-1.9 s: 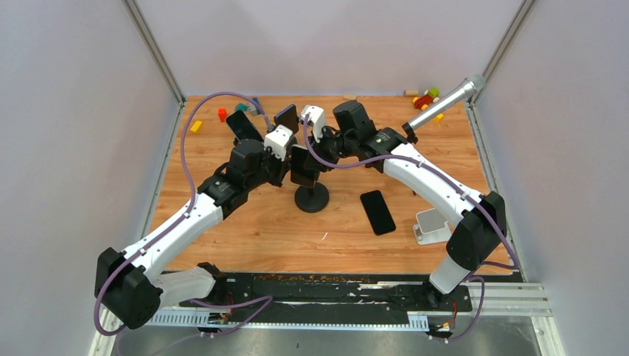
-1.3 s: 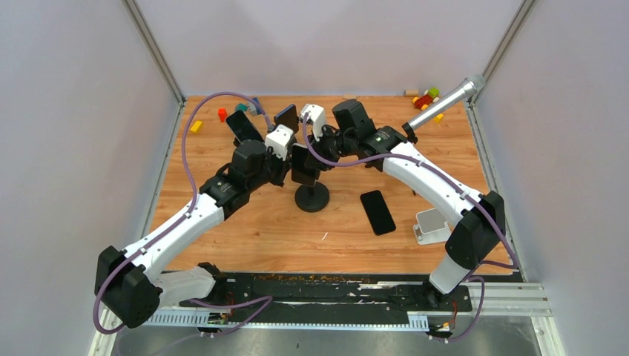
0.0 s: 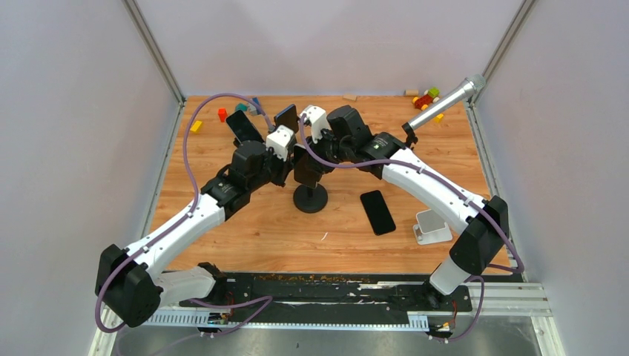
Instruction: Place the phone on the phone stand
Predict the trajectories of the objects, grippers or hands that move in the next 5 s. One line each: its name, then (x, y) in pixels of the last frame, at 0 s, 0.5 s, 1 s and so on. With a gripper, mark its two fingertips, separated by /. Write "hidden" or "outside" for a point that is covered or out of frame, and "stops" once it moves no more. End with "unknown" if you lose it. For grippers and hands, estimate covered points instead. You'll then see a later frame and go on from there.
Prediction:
black round-base stand with phone: (310, 181) (310, 180) (310, 180) (310, 180) (310, 180) (310, 180) (309, 179) (309, 174) stops
robot's left gripper: (293, 165)/(295, 166) (296, 167)/(298, 168) (296, 167)/(298, 168) (297, 167)/(298, 168) (295, 166)/(296, 167) (295, 166)/(297, 168) (291, 166)/(296, 170) (305, 182)/(311, 190) (299, 180)/(308, 193) (269, 147)/(289, 164) (270, 149)/(289, 164)
robot's right gripper: (310, 165)/(312, 162) (311, 166)/(314, 164) (311, 166)/(313, 164) (310, 166)/(313, 164) (309, 166)/(312, 163) (309, 166)/(312, 164) (308, 168)/(311, 165) (307, 154)/(309, 152) (306, 153)/(309, 150) (313, 167)/(322, 155) (315, 166)/(324, 153)

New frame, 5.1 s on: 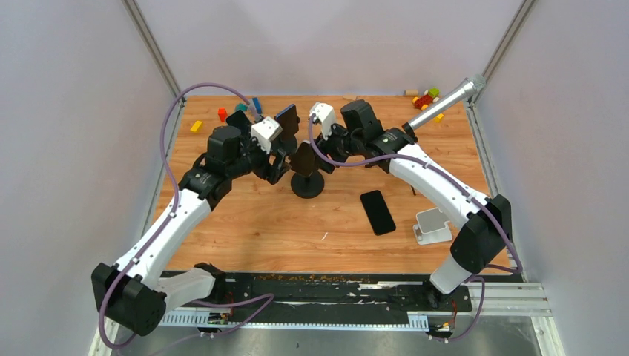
black round-base stand with phone: (307, 170) (307, 169) (308, 169) (309, 168) (310, 168) (317, 155) (323, 142) (322, 136) stops
robot's left gripper: (272, 150)/(290, 166) (289, 151)/(295, 158) (295, 152)/(296, 153) (297, 153)/(298, 154) (295, 155)/(298, 159) (279, 148)/(296, 164) (274, 146)/(292, 162) stops
robot's right gripper: (315, 164)/(324, 151) (316, 157)/(320, 151) (315, 153)/(317, 150) (314, 150)/(316, 147) (309, 152)/(311, 149) (313, 140)/(314, 138) (324, 116)/(326, 114) (319, 112)/(320, 110) (317, 109)/(318, 107) (319, 112)/(320, 110) (318, 119)/(327, 105)

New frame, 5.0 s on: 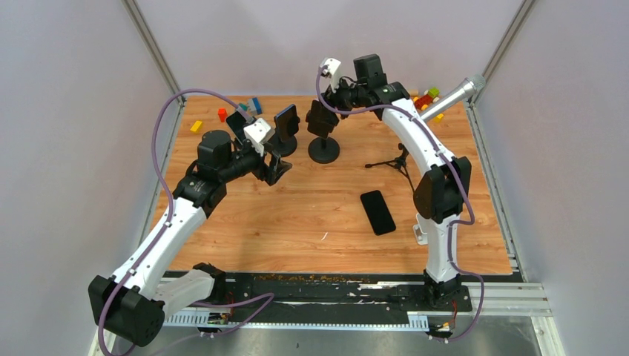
silver folding phone stand: (433, 225) (433, 225) (433, 225) (433, 225) (434, 225) (419, 215) (398, 201) (358, 188) (329, 186) stops
robot's left gripper: (274, 147)/(291, 164) (273, 147)/(292, 166) (270, 150)/(290, 169) (272, 151)/(291, 170) (272, 151)/(291, 170) (272, 151)/(291, 170) (277, 155)/(295, 174) (294, 168)/(306, 184) (297, 184)/(309, 193) (296, 185)/(309, 191) (309, 188)/(320, 192)
robot's right gripper: (318, 119)/(327, 106) (339, 123)/(355, 101) (410, 175)/(437, 159) (438, 207)/(463, 199) (439, 219)/(452, 215) (435, 214)/(436, 214) (423, 195)/(423, 194) (359, 179)/(359, 178) (328, 172)/(329, 172) (327, 179)/(328, 179) (326, 177)/(330, 177)

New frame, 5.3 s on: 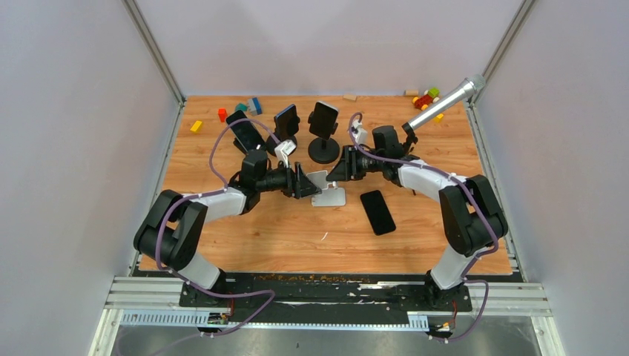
black smartphone: (377, 212) (377, 212) (377, 212) (377, 212) (377, 212) (377, 212) (377, 212) (377, 211) (377, 208) (369, 197) (361, 186)
robot's left gripper: (312, 187)/(322, 190) (313, 181)/(322, 184) (308, 177)/(319, 183) (299, 160)/(313, 174) (293, 160)/(309, 175) (293, 160)/(309, 176) (293, 160)/(308, 176) (292, 161)/(308, 177) (292, 160)/(308, 177) (294, 162)/(309, 178) (318, 164)/(330, 178)
robot's right gripper: (327, 178)/(332, 178) (331, 187)/(338, 186) (335, 188)/(342, 185) (353, 194)/(367, 180) (367, 217)/(386, 200) (368, 222)/(387, 206) (368, 222)/(386, 206) (369, 219)/(385, 205) (370, 215)/(384, 201) (368, 208)/(382, 193) (358, 194)/(371, 177)

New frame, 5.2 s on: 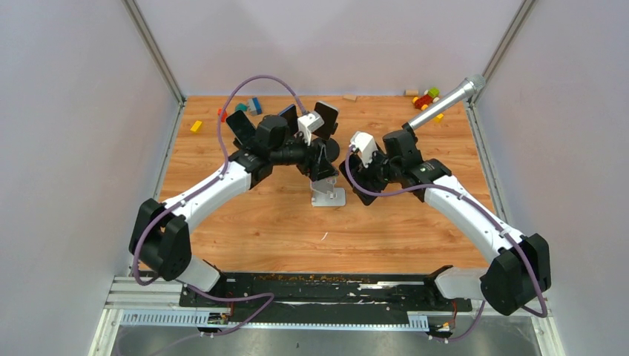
black smartphone: (359, 183) (351, 180) (349, 180) (346, 181) (338, 182) (325, 176) (318, 176) stops
robot's left gripper: (327, 160)/(339, 172) (343, 162)/(354, 166) (348, 166)/(354, 167) (353, 170)/(354, 170) (341, 168)/(342, 169) (321, 166)/(323, 166) (314, 162)/(315, 162) (311, 165)/(313, 165) (312, 169)/(314, 168) stops
robot's right gripper: (354, 190)/(367, 171) (348, 189)/(360, 170) (348, 189)/(359, 170) (353, 179)/(357, 172) (351, 182)/(368, 157) (358, 179)/(377, 155) (358, 179)/(377, 155) (356, 181)/(375, 157) stops

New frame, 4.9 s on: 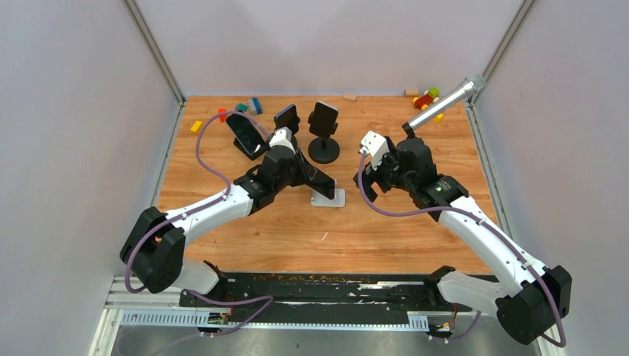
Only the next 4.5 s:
robot's left gripper: (310, 170)/(316, 169) (304, 169)/(320, 167) (289, 158)/(314, 158) (278, 141)/(302, 150) (277, 147)/(297, 167) (273, 149)/(294, 169) (273, 151)/(293, 171) stops
robot's right gripper: (357, 185)/(375, 161) (357, 184)/(375, 161) (349, 192)/(363, 167) (336, 196)/(344, 171) (328, 197)/(331, 172) (326, 198)/(326, 173) (326, 202)/(325, 178) (326, 203)/(325, 179) (327, 206)/(327, 182) (329, 209)/(329, 186)

